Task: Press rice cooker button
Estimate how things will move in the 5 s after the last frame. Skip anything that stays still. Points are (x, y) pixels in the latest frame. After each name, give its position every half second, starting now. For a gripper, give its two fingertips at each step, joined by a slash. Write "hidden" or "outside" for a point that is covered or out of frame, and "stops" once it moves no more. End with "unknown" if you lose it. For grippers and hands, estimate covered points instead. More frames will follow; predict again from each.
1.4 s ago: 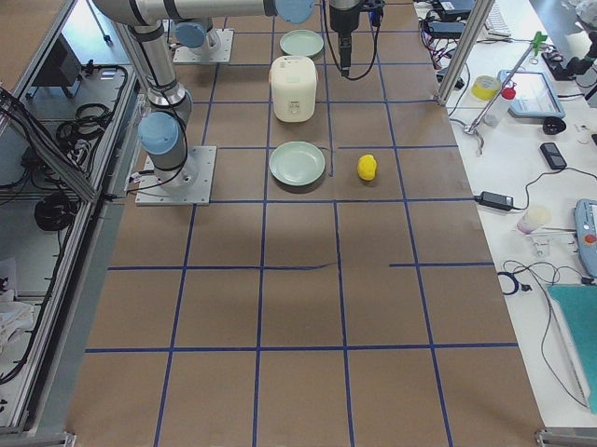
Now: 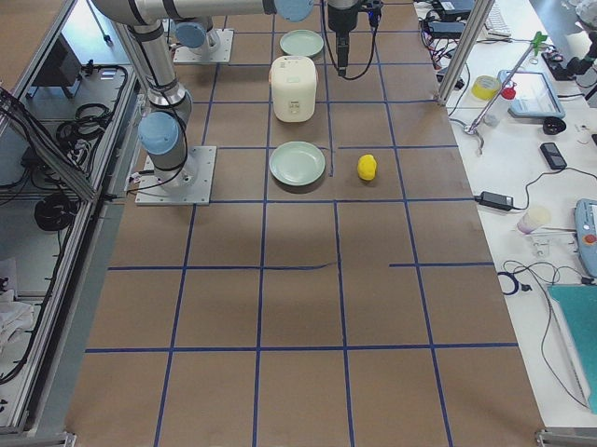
white rice cooker lid: (293, 72) (293, 72) (293, 72) (293, 72) (293, 72) (293, 72) (293, 72) (293, 72) (293, 67) (292, 53) (291, 39)
black robot gripper: (340, 76)/(343, 76) (331, 71)/(334, 71) (321, 69)/(324, 69) (309, 73)/(312, 73) (297, 76)/(300, 76) (289, 78)/(292, 78) (290, 79)/(293, 79) (291, 80)/(293, 80) (296, 79)/(299, 79) (311, 75)/(314, 75) (326, 71)/(329, 71)

